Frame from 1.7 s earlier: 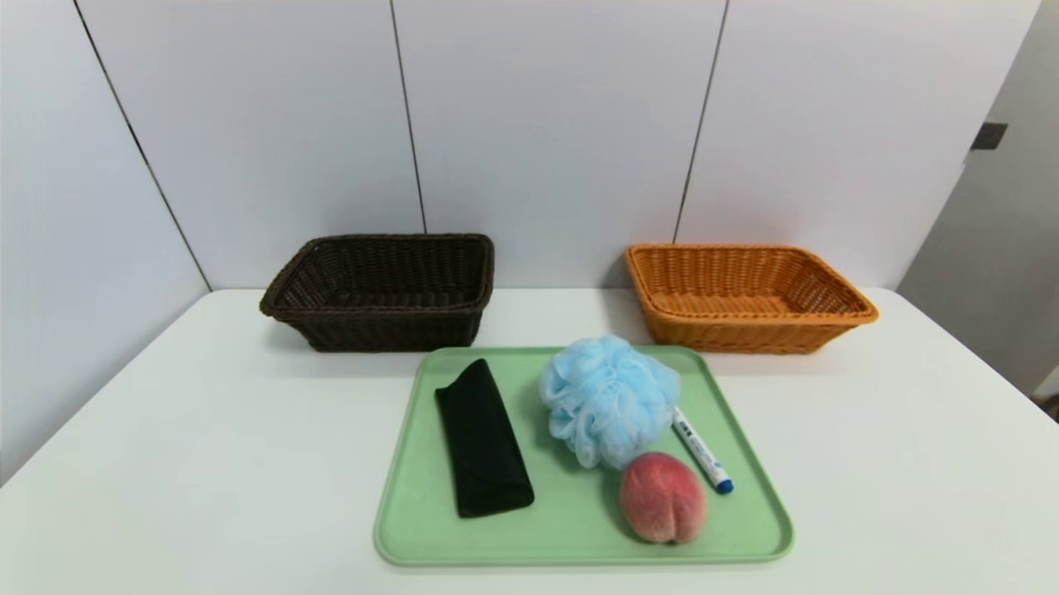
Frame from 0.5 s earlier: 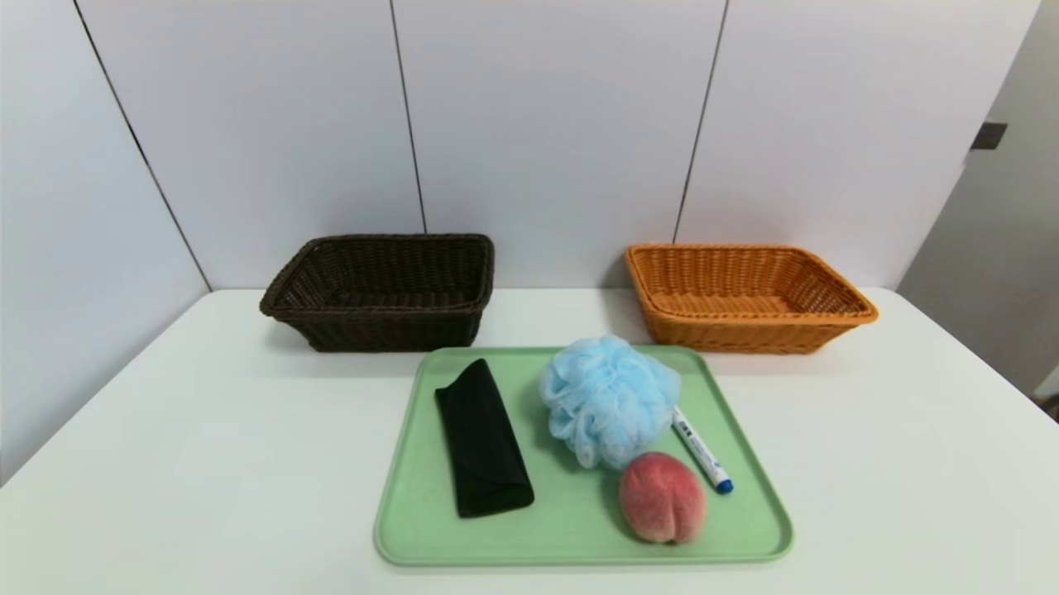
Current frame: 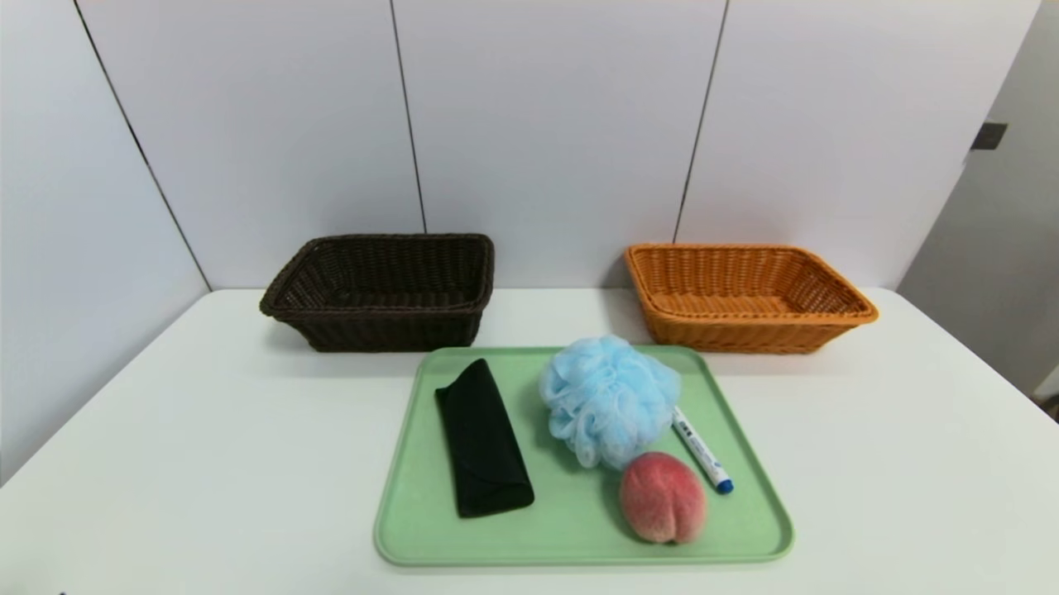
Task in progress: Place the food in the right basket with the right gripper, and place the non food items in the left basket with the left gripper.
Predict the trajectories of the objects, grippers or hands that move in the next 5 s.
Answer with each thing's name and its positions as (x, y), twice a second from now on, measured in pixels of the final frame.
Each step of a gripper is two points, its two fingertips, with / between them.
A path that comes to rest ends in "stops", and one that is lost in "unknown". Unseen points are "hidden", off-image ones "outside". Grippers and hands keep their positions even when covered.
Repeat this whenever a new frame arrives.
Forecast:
robot's left gripper: outside (55, 393)/(166, 398) (163, 344)/(257, 353) (269, 336)/(359, 333) (355, 379)/(450, 372) (412, 391)/(507, 383) (426, 404)/(516, 396) (436, 424)/(522, 417) (437, 431)/(521, 427) stops
robot's right gripper: outside outside (945, 329)/(1046, 323) (892, 278)/(970, 262) (841, 293)/(915, 275) (829, 308)/(902, 291) (832, 326)/(904, 307) (837, 323)/(909, 305) (839, 322)/(911, 304) (839, 325)/(911, 306) (843, 331)/(913, 312)

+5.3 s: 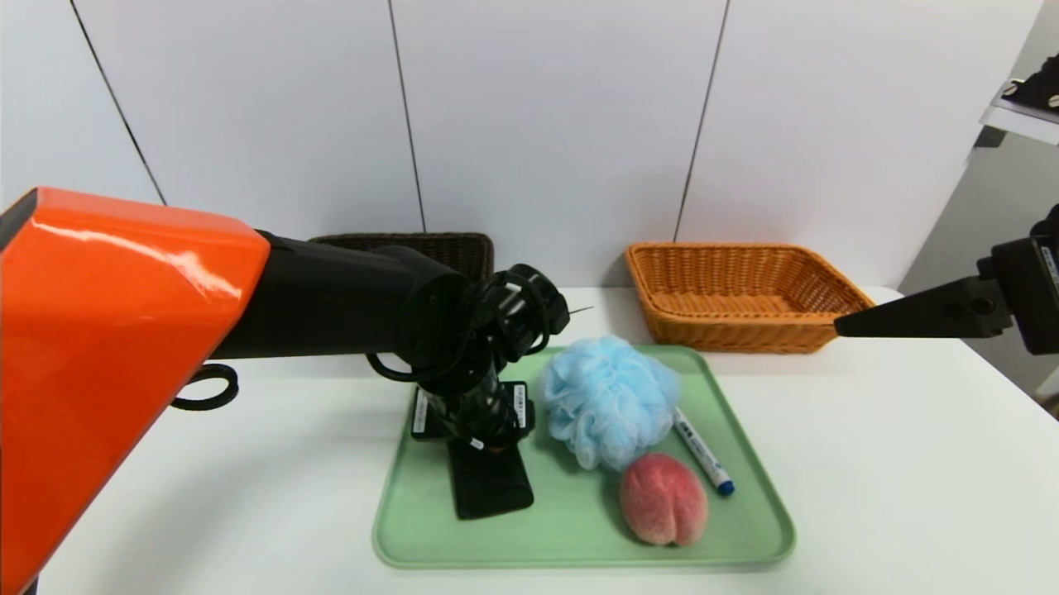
black glasses case: (483, 440) (479, 440) (462, 420) (413, 366) (344, 290) (297, 231) (344, 235) (375, 266) (403, 293) stops
robot's left gripper: (443, 433)/(521, 430) (464, 430)/(498, 429) (454, 417)/(480, 416) (415, 361)/(444, 359) (307, 261)/(331, 270) (290, 206)/(305, 222) (343, 214)/(351, 231) (380, 231)/(386, 247) (378, 222)/(395, 265) (353, 196)/(398, 237) (363, 252)/(436, 259)
robot's right gripper: (846, 330)/(916, 311) (848, 327)/(917, 309) (850, 326)/(918, 308) (853, 325)/(921, 307) (858, 324)/(925, 305) (868, 324)/(931, 305) (869, 326)/(933, 307) (872, 329)/(937, 311) (878, 333)/(943, 315) (889, 337)/(954, 319) (896, 337)/(960, 318)

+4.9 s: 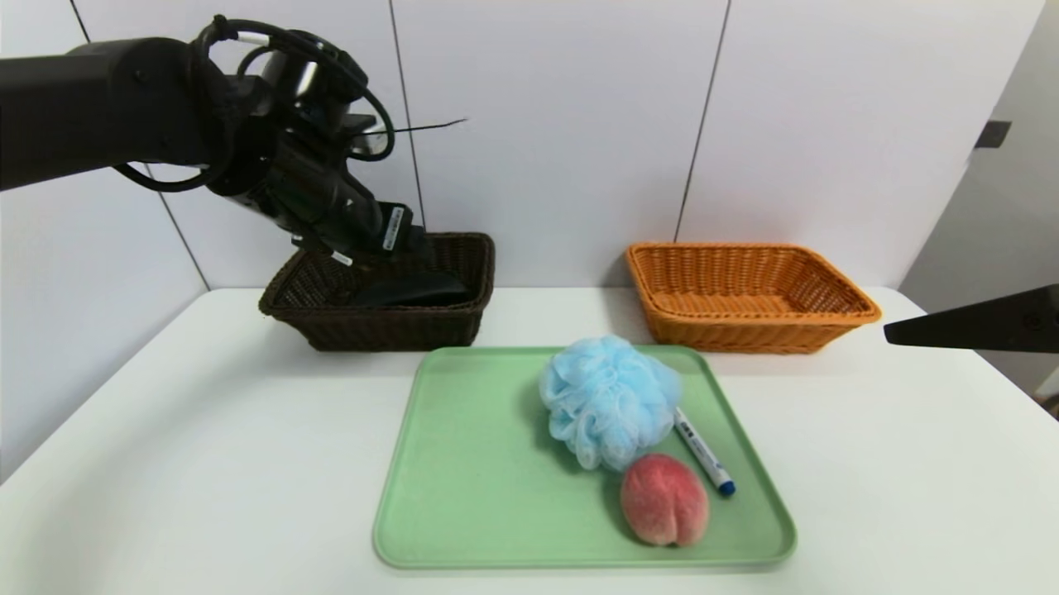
blue bath pouf: (609, 400) (609, 400) (609, 400) (609, 400) (609, 400) (609, 400) (610, 399) (611, 391) (602, 350) (527, 249) (382, 199)
robot's left gripper: (357, 243)/(427, 255) (409, 281)/(499, 278) (482, 321)/(580, 323) (546, 338)/(647, 347) (566, 369)/(659, 382) (571, 396)/(655, 411) (574, 403)/(637, 416) (588, 399)/(618, 405) (576, 359)/(605, 365) (504, 263)/(532, 269) (358, 210)/(383, 216)
robot's right gripper: (896, 337)/(960, 318) (900, 338)/(964, 319) (904, 350)/(967, 329) (909, 360)/(973, 338) (917, 368)/(982, 347) (922, 374)/(989, 353) stops

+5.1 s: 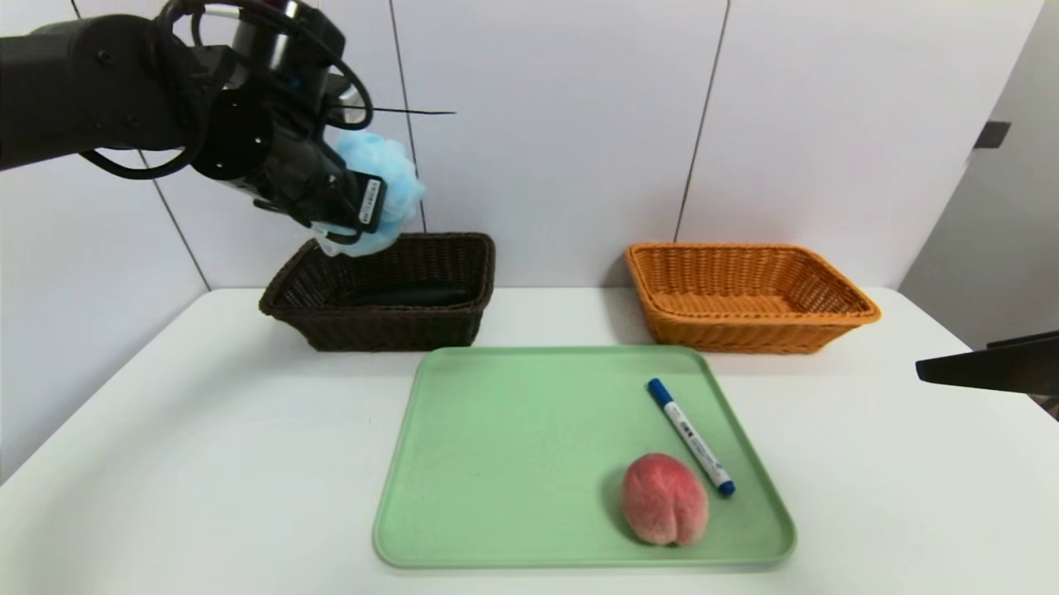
blue bath pouf: (362, 193) (310, 232) (315, 248) (323, 258) (348, 259) stops
robot's left gripper: (341, 212)/(365, 217) (294, 250)/(316, 253) (282, 251)/(336, 258) (265, 224)/(335, 232) (230, 191)/(314, 198) (293, 232)/(385, 223) (252, 270)/(359, 263) (163, 331)/(267, 339) stops
robot's right gripper: (927, 374)/(992, 352) (925, 378)/(990, 356) (925, 378)/(989, 355) (924, 379)/(988, 357) (925, 380)/(988, 358) (918, 376)/(979, 353) (891, 375)/(944, 347) (776, 396)/(831, 361) (660, 435)/(735, 400) (634, 476)/(716, 430) (617, 515)/(698, 464)

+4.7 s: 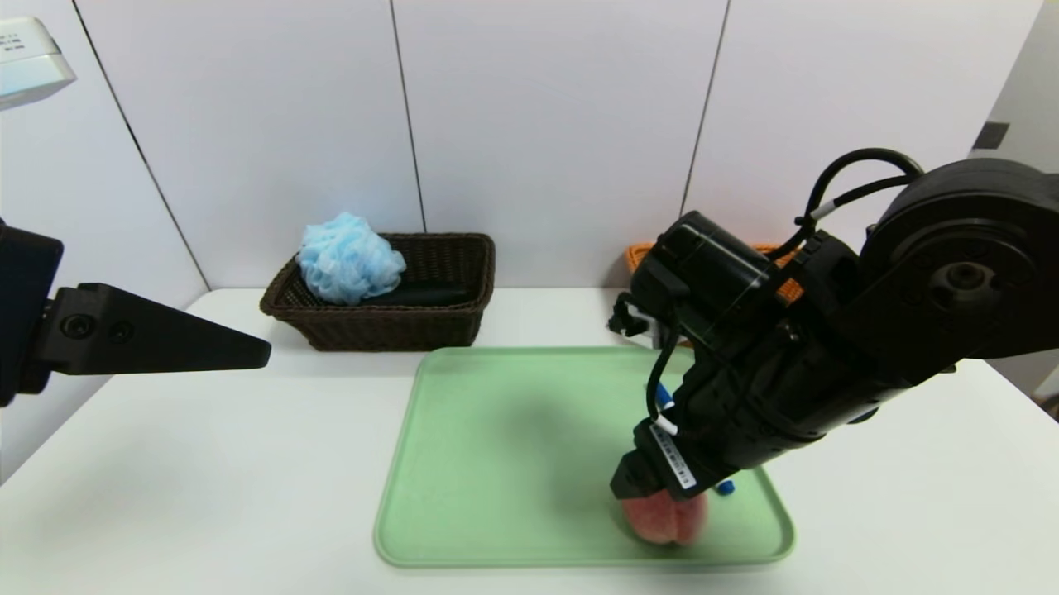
pink peach: (664, 499) (664, 501) (667, 491) (693, 400) (719, 310) (737, 250) (745, 257) (746, 268) (743, 273) (739, 279) (737, 283)
robot's left gripper: (156, 334)/(259, 345) (159, 335)/(263, 345) (167, 337)/(271, 347) (174, 334)/(279, 343) (180, 338)/(285, 347) (182, 338)/(287, 348) (183, 341)/(289, 351) (181, 341)/(286, 351) (180, 348)/(285, 359) stops
robot's right gripper: (624, 494)/(706, 445) (616, 530)/(695, 478) (626, 532)/(684, 493) (628, 482)/(681, 456) (678, 311)/(735, 305) (712, 246)/(765, 249) (717, 259)/(765, 263) (719, 268)/(764, 268) (719, 276)/(762, 271) (713, 286)/(761, 278) (709, 288)/(768, 278)

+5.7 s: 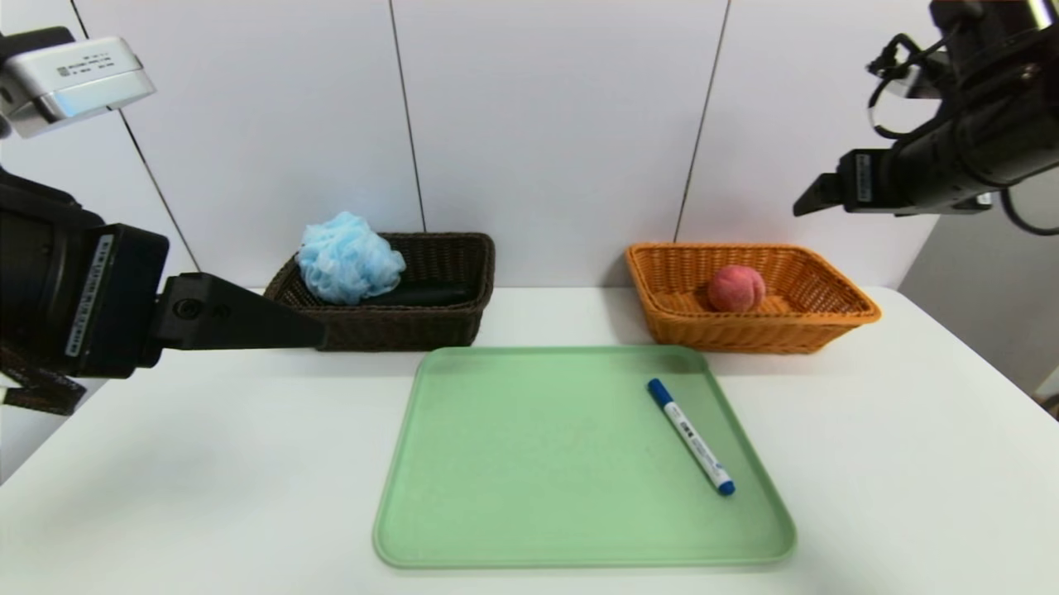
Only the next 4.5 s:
robot's left gripper: (215, 321)/(319, 328) (325, 295)/(424, 296) (454, 289)/(545, 302) (559, 303)/(655, 325) (603, 314)/(697, 339) (612, 342)/(705, 370) (627, 362)/(722, 391) (637, 377)/(728, 406) (639, 395)/(727, 425) (637, 409)/(722, 438)
robot's right gripper: (804, 215)/(895, 214) (922, 297)/(1022, 299) (1004, 377)/outside (1015, 380)/outside (1014, 381)/outside (1006, 389)/outside (1002, 412)/outside (998, 426)/outside (995, 439)/outside (994, 442)/outside

